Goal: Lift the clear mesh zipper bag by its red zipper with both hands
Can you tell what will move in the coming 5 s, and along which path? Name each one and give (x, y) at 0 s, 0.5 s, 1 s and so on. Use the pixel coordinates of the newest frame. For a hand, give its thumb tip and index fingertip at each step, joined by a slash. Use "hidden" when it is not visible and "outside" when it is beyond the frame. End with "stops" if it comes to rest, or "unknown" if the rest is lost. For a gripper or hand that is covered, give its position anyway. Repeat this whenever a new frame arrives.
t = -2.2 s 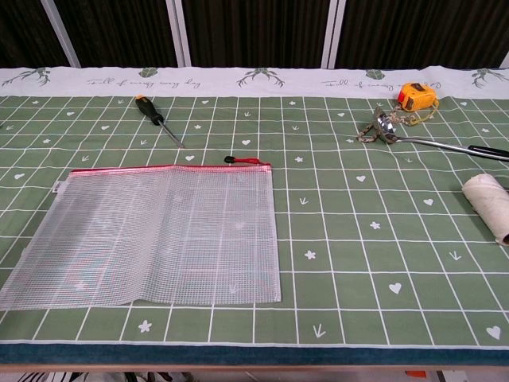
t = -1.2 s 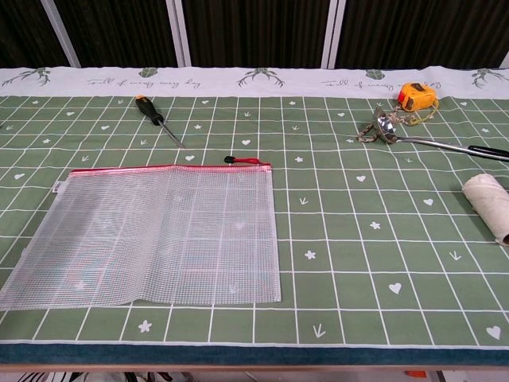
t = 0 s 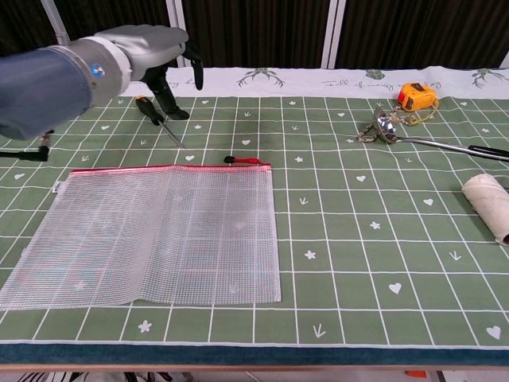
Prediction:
clear mesh bag with red zipper: (153, 237) (153, 237) (153, 237) (153, 237) (153, 237) (153, 237) (174, 224) (204, 206) (239, 189) (252, 187) (260, 187)
left robot hand: (187, 116)/(200, 88) (222, 139)/(229, 119) (233, 160)/(240, 145) (235, 168)/(242, 156) (236, 171)/(243, 159) (242, 164)/(249, 153) (268, 121)/(276, 109) (298, 72)/(307, 59) (328, 43)/(338, 30) (346, 40)/(356, 26) (355, 39)/(365, 25)
right robot hand: outside outside outside outside outside outside outside outside (455, 116)/(449, 93) (387, 99)/(388, 89) (358, 94)/(361, 88)

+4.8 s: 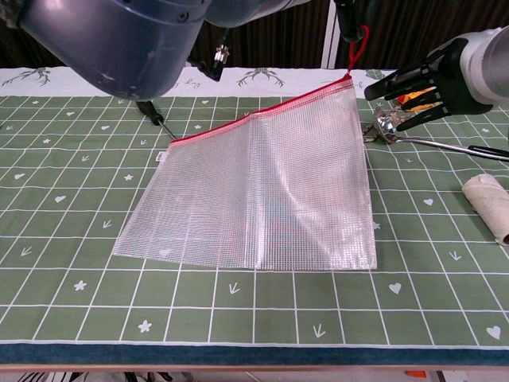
clear mesh bag with red zipper: (260, 187) (260, 187) (260, 188) (258, 187) (258, 182) (264, 171) (272, 160) (312, 147) (326, 141) (341, 116) (323, 91)
left robot hand: (355, 39)/(365, 25) (355, 39)/(366, 25) (355, 41)/(366, 26) (353, 35)/(364, 21) (349, 35)/(360, 21) (325, 44)/(337, 29) (294, 49)/(307, 33) (289, 51)/(301, 35) (278, 53)/(290, 37) (268, 47)/(280, 31) (240, 26)/(251, 10)
right robot hand: (367, 95)/(369, 89) (346, 93)/(349, 86) (343, 88)/(346, 83) (344, 85)/(347, 81) (342, 76)/(345, 71) (343, 58)/(347, 53) (340, 37)/(345, 32) (349, 13)/(354, 8) (360, 2)/(364, 0) (376, 0)/(381, 0) (407, 0)/(412, 0)

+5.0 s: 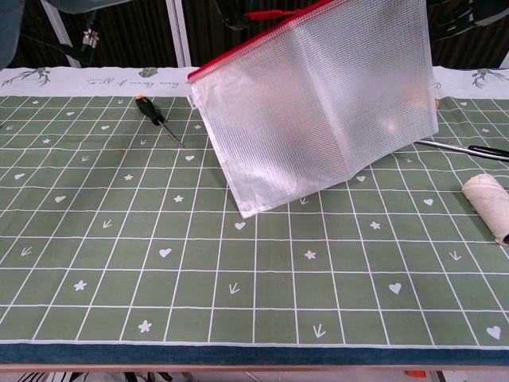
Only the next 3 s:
clear mesh bag with red zipper: (323, 91) (303, 76) (311, 65) (316, 63) (338, 77) (331, 80) (306, 122)
left robot hand: (240, 26)/(251, 10) (189, 7)/(202, 0) (163, 0)/(176, 0) (160, 0)/(172, 0) (147, 20)/(163, 0) (123, 29)/(139, 0) (30, 92)/(44, 0)
right robot hand: (407, 0)/(412, 0) (424, 0)/(429, 0) (440, 0)/(445, 0) (447, 0)/(451, 0) (471, 0)/(472, 0) (445, 24)/(449, 0) outside

